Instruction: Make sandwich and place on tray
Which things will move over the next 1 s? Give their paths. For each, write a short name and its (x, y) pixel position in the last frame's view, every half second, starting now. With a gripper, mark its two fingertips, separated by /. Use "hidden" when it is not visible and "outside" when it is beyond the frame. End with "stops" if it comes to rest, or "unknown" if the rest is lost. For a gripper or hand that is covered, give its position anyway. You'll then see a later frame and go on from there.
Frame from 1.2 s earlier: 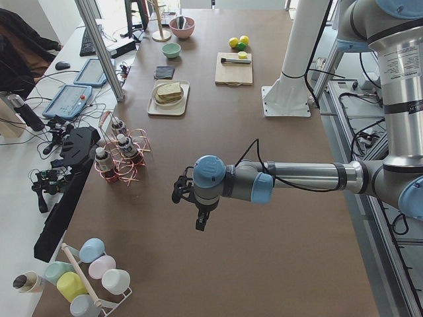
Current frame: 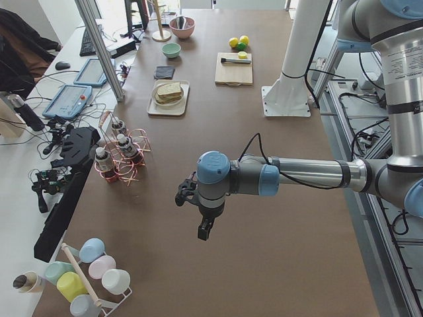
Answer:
robot's left gripper: (206, 237)/(215, 214) (211, 242)/(219, 219) (211, 245)/(219, 222)

